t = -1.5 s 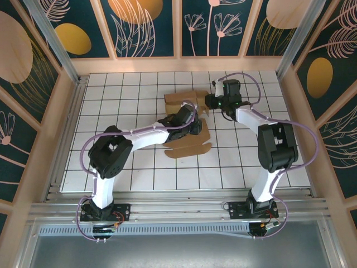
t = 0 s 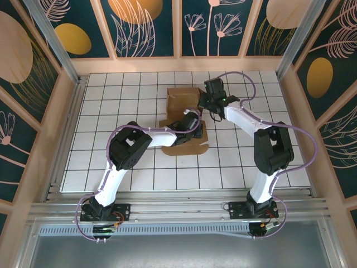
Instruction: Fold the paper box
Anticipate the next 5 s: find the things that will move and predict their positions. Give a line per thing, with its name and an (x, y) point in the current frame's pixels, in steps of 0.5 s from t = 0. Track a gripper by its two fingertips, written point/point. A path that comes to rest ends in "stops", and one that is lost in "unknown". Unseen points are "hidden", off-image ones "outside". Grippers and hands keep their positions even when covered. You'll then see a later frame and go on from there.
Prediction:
brown cardboard box: (185, 122) (180, 118) (175, 114) (171, 105) (172, 103) (182, 104) stops
robot's left gripper: (200, 129)/(200, 129) (195, 132)/(200, 133) (182, 127)/(190, 128) (138, 94)/(149, 90) (147, 114)/(154, 112) (166, 127)/(173, 125) (163, 128)/(174, 126) (184, 116)/(187, 116) (198, 118)/(198, 118) stops
robot's right gripper: (205, 102)/(205, 102) (205, 103)/(206, 103) (208, 104)/(208, 104) (207, 105)/(207, 105) (203, 96)/(204, 96) (206, 90)/(206, 89) (207, 88)/(207, 88) (208, 89)/(208, 89) (207, 89)/(208, 89) (205, 89)/(205, 89) (202, 90)/(202, 91)

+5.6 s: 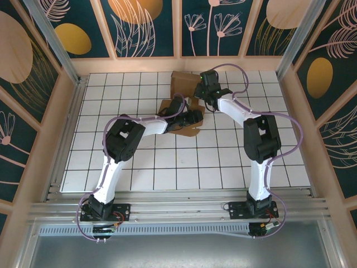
robot's left gripper: (195, 119)/(202, 116) (171, 94)/(180, 90) (163, 70)/(175, 65) (169, 79)/(176, 75) (170, 80)/(176, 75) (170, 80)/(176, 76) stops
robot's right gripper: (201, 91)/(201, 91) (201, 92)/(201, 92) (199, 93)/(199, 93) (197, 93)/(198, 93) (191, 95)/(194, 96) (188, 101)/(195, 103) (198, 98)/(207, 97) (198, 99)/(208, 94) (194, 88)/(203, 84) (197, 82)/(200, 81) (199, 81)/(199, 81)

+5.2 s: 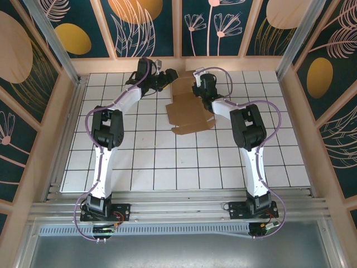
brown cardboard box: (189, 102) (186, 104) (185, 104) (184, 105) (192, 107) (200, 110) (203, 112) (198, 112) (198, 110) (197, 107) (194, 109)
robot's left gripper: (169, 83)/(177, 76) (166, 83)/(177, 76) (164, 80)/(176, 73) (158, 85)/(171, 78) (152, 88)/(166, 82) (130, 95)/(145, 89) (129, 105)/(144, 99) (146, 111)/(160, 109) (154, 118)/(170, 120) (151, 115)/(168, 114) (152, 109)/(169, 108)
robot's right gripper: (198, 82)/(199, 82) (195, 92)/(200, 90) (194, 91)/(199, 89) (194, 85)/(199, 83) (196, 85)/(196, 85) (201, 93)/(201, 92) (182, 124)/(176, 115) (192, 112)/(203, 109) (200, 139)/(208, 144) (202, 127)/(212, 132) (197, 129)/(202, 133)

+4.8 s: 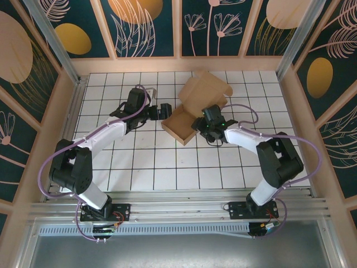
brown cardboard box: (197, 108) (190, 111) (187, 112) (187, 112) (187, 112) (187, 112) (187, 111) (182, 102) (187, 106) (187, 108) (187, 109)
robot's left gripper: (152, 110)/(169, 109) (150, 109)/(167, 107) (142, 103)/(158, 100) (159, 92)/(170, 91) (163, 99)/(172, 97) (166, 99)/(170, 98) (168, 97)/(169, 97) (166, 91)/(166, 91) (168, 99)/(168, 99) stops
robot's right gripper: (195, 127)/(204, 134) (201, 126)/(203, 127) (198, 111)/(211, 111) (207, 94)/(215, 96) (206, 98)/(212, 99) (204, 101)/(206, 101) (202, 100)/(202, 100) (199, 92)/(199, 92) (202, 97)/(203, 96) (200, 97)/(220, 91) (192, 91)/(201, 75)

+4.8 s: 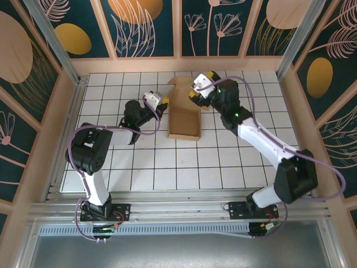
brown cardboard box: (187, 108) (187, 110) (186, 111) (186, 111) (186, 112) (185, 112) (185, 114) stops
robot's left gripper: (168, 99)/(168, 99) (169, 100)/(169, 100) (162, 99)/(169, 105) (145, 77)/(148, 76) (165, 98)/(166, 98) (170, 103)/(170, 103) (170, 109)/(170, 109) (160, 109)/(163, 108) (156, 112)/(160, 112) (152, 103)/(156, 103) (155, 109)/(160, 107)
robot's right gripper: (193, 91)/(207, 76) (193, 96)/(198, 84) (195, 89)/(195, 88) (193, 89)/(193, 88) (191, 90)/(191, 90) (190, 91)/(190, 90) (188, 97)/(188, 97) (189, 102)/(190, 99) (185, 104)/(188, 91) (240, 86)/(245, 87) (216, 102)/(219, 105)

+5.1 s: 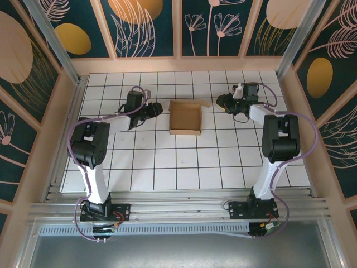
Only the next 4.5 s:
robot's left gripper: (157, 110)/(161, 108) (162, 114)/(166, 112) (165, 118)/(169, 116) (166, 116)/(170, 115) (166, 114)/(170, 113) stops
robot's right gripper: (215, 102)/(218, 105) (206, 105)/(208, 109) (204, 108)/(206, 111) (200, 103)/(200, 105) (200, 105)/(200, 105) (197, 104)/(198, 104) (196, 103)/(196, 104) (201, 102)/(202, 104) (228, 109)/(235, 114) (214, 112)/(222, 105)

